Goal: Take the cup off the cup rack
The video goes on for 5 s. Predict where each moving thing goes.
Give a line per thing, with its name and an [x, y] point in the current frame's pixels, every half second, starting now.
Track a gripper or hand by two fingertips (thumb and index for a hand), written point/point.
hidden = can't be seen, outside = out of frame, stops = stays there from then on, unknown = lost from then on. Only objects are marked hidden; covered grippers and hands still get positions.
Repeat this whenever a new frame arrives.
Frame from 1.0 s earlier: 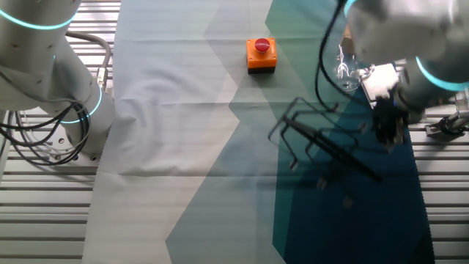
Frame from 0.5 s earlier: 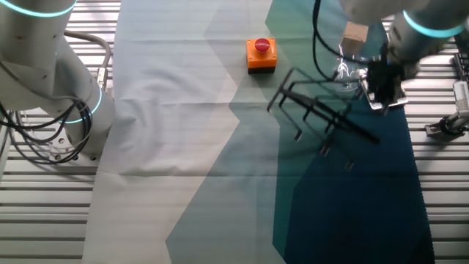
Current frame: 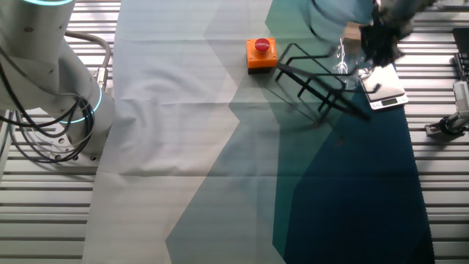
black metal cup rack: [322, 89] [310, 86] [297, 83] [290, 81] stops
orange box with red button: [262, 56] [260, 51] [259, 47] stops
black robot hand: [363, 60]/[373, 67] [363, 54]/[373, 60] [363, 48]/[374, 53] [363, 44]/[374, 49] [363, 45]/[373, 50] [362, 44]/[372, 51] [361, 47]/[370, 54] [359, 51]/[368, 59] stops
gripper: [367, 59]/[371, 64] [366, 48]/[371, 52] [364, 47]/[369, 52] [365, 47]/[370, 52] [364, 46]/[368, 52] [364, 46]/[368, 52] [363, 47]/[366, 53] [361, 54]/[364, 60] stops

